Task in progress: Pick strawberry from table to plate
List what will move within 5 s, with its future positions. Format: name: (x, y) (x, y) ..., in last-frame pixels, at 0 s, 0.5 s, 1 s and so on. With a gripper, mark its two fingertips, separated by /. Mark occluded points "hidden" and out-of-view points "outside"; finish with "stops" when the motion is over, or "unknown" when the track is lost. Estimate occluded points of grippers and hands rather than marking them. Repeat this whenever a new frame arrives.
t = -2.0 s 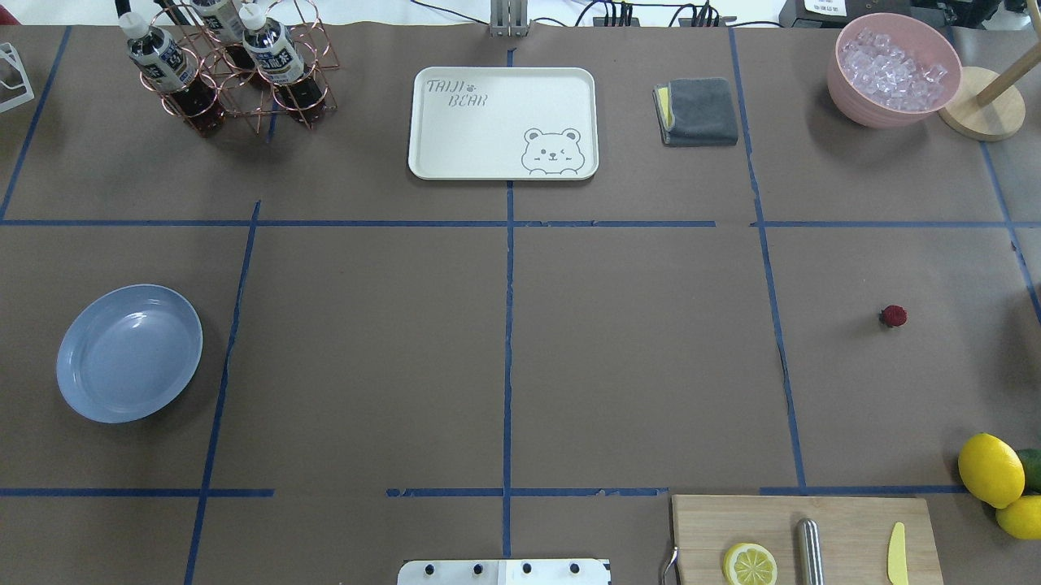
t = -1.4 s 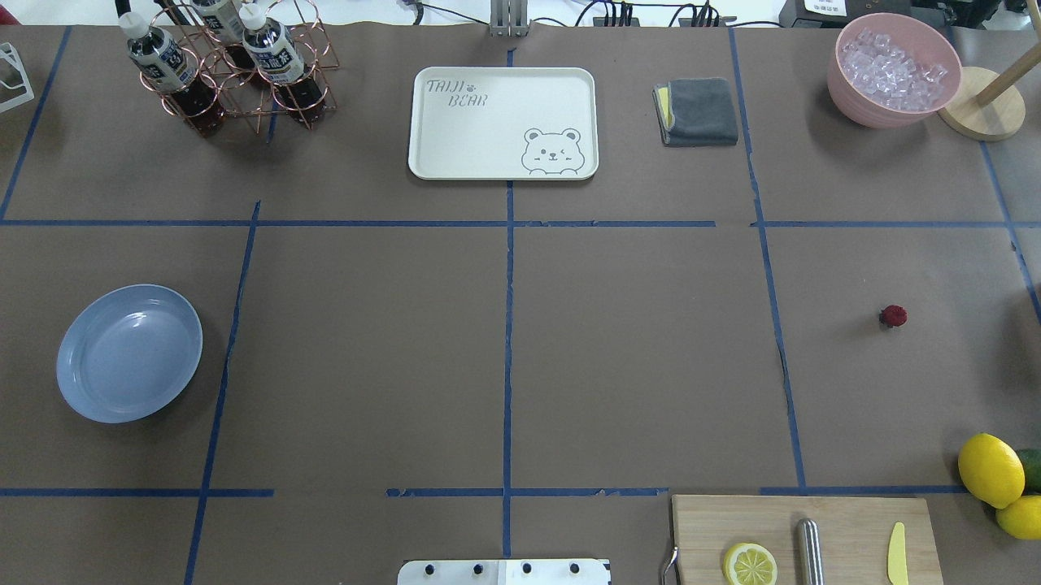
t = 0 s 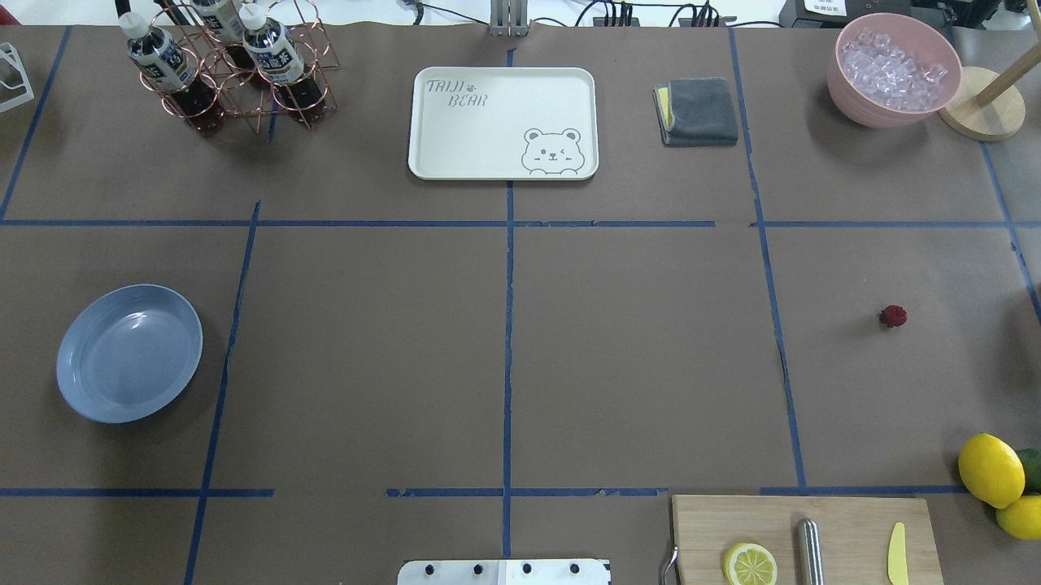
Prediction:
blue plate: (130, 353) (130, 353) (130, 353) (130, 353) (130, 353) (132, 357) (133, 361) (169, 311) (218, 239) (375, 268) (475, 311)
robot's left gripper: outside (13, 321)/(62, 323) (43, 336)/(89, 338) (55, 339)/(88, 340) (61, 343)/(83, 344) (67, 345)/(81, 346) (74, 352)/(78, 352) (61, 326)/(64, 325) (150, 245)/(153, 245) (313, 272)/(315, 271) (415, 336)/(417, 334)

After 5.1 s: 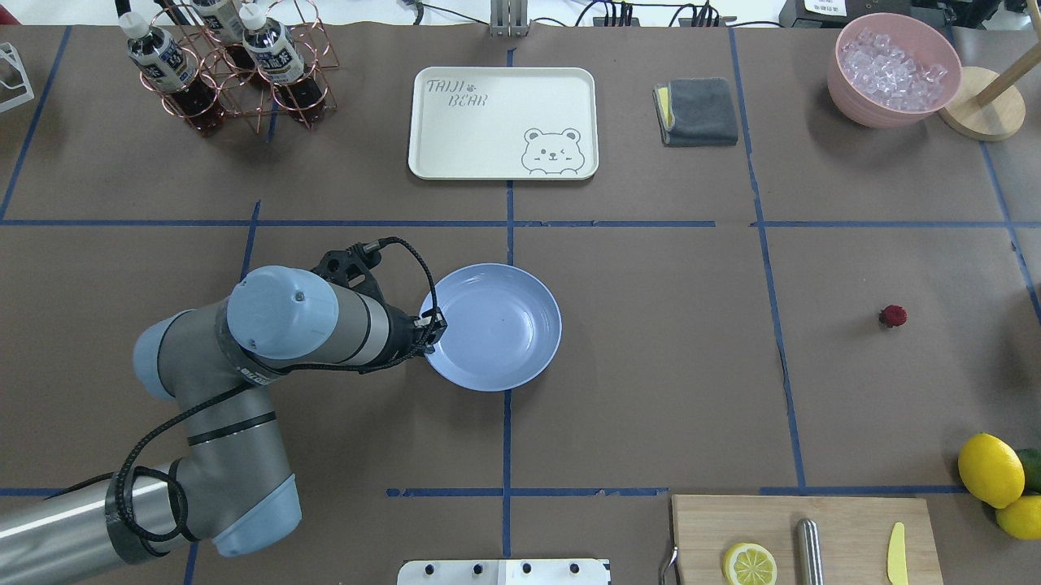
red strawberry: (893, 317) (893, 317) (893, 317) (893, 317) (893, 317) (893, 317) (893, 317) (893, 317) (893, 316) (891, 315) (836, 277)
robot's left gripper: (424, 347)/(427, 345) (431, 361)/(443, 354) (394, 347)/(449, 323) (354, 299)/(415, 274) (333, 272)/(396, 248) (327, 265)/(391, 243) (326, 265)/(390, 242) (326, 265)/(390, 242) (327, 264)/(390, 242) (327, 264)/(390, 241) (293, 240)/(358, 221)
robot's right gripper: outside outside (1037, 208)/outside (950, 256)/(1008, 255) (899, 303)/(958, 299) (874, 313)/(932, 308) (868, 310)/(920, 306) (871, 312)/(912, 308) (874, 314)/(909, 311) (877, 311)/(897, 309) (841, 285)/(861, 283)

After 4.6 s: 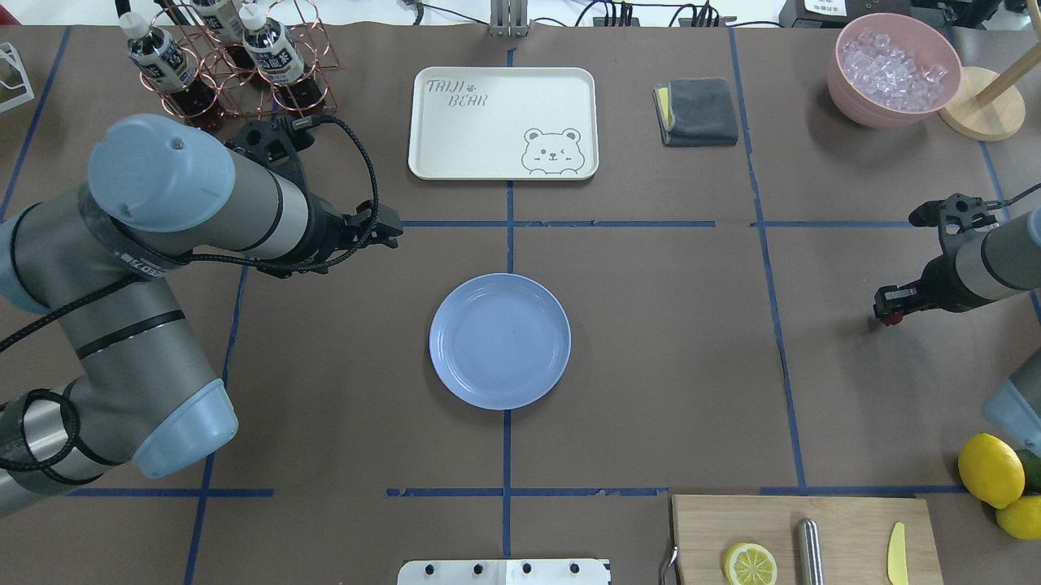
red strawberry: (891, 315) (827, 271) (740, 246) (619, 280) (545, 310) (511, 324) (496, 330) stops
robot's left gripper: (326, 263)/(389, 240) (283, 235)/(349, 218) (184, 197)/(254, 190) (37, 158)/(114, 172) outside/(38, 160) outside/(16, 153) outside/(7, 152) outside/(3, 152) outside outside outside
robot's right gripper: (874, 310)/(894, 307) (830, 277)/(850, 275) (721, 236)/(742, 236) (601, 282)/(623, 280) (513, 312)/(535, 310) (490, 326)/(510, 324) (483, 327)/(510, 324) (477, 317)/(538, 314) (593, 236)/(662, 232) (817, 171)/(886, 164) (1039, 174)/outside

